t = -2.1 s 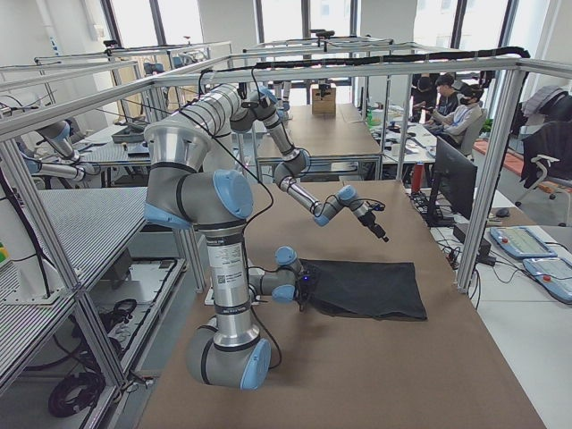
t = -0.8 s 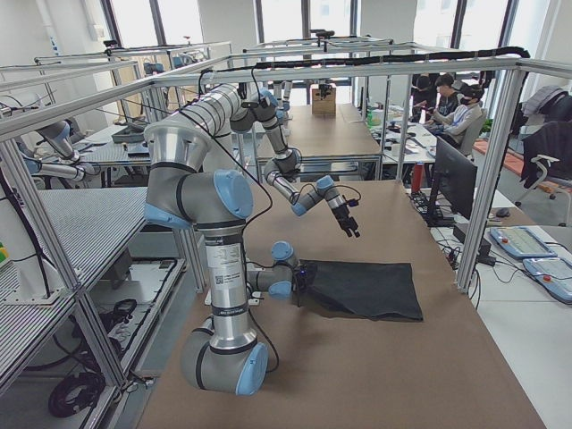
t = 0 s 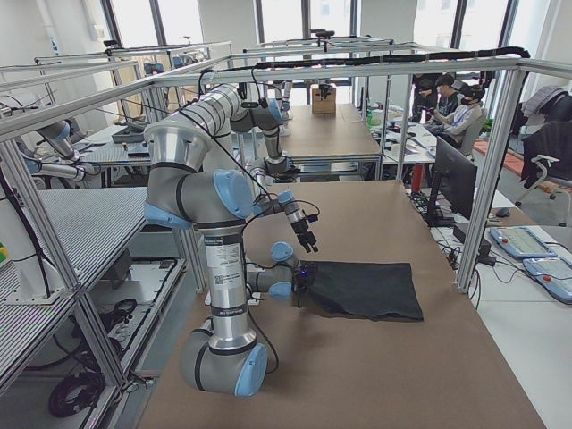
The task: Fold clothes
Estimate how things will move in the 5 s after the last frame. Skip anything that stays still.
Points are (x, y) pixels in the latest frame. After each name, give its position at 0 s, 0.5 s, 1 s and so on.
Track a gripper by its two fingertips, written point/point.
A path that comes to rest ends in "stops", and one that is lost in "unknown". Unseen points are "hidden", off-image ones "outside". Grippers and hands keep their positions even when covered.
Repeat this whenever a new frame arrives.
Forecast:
black garment: (361, 290) (361, 290) (361, 290) (361, 290) (356, 289) (346, 289) (336, 288) (337, 289) (341, 290) (345, 290) (348, 291)
left gripper: (304, 290)/(306, 292) (304, 290)/(306, 292) (304, 290)/(306, 292) (304, 290)/(306, 292) (301, 288)/(303, 290) (295, 283)/(297, 285) (290, 278)/(291, 280) (296, 276)/(298, 278) (307, 276)/(308, 278) (321, 282)/(322, 284) (328, 285)/(330, 286)
right gripper: (309, 252)/(317, 251) (305, 256)/(313, 255) (302, 260)/(308, 259) (300, 263)/(305, 262) (299, 258)/(301, 257) (293, 248)/(295, 247) (287, 238)/(290, 237) (300, 236)/(303, 235) (317, 235)/(320, 234) (333, 237)/(336, 235) (342, 239)/(345, 237)

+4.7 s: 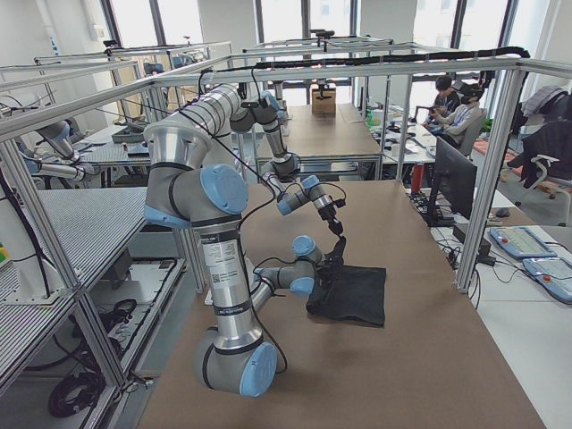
left gripper: (327, 284)/(329, 286) (330, 285)/(331, 287) (332, 286)/(334, 287) (333, 287)/(336, 287) (333, 286)/(339, 284) (335, 287)/(342, 285) (339, 290)/(346, 288) (343, 293)/(350, 291) (360, 305)/(366, 304) (383, 322)/(389, 320) (406, 338)/(412, 337)
right gripper: (341, 238)/(343, 236) (344, 239)/(346, 238) (347, 241)/(349, 239) (349, 242)/(353, 240) (350, 242)/(357, 239) (351, 238)/(358, 236) (351, 232)/(358, 230) (351, 226)/(358, 224) (351, 222)/(359, 222) stops

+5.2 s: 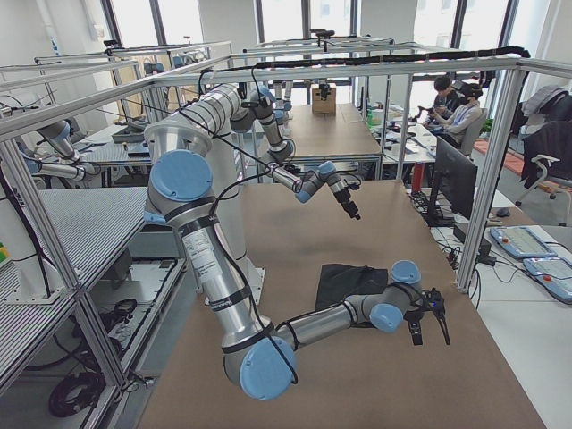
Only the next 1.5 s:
right gripper: (352, 218)/(359, 219) (347, 198)/(353, 199) (343, 178)/(348, 178) (340, 166)/(344, 166)

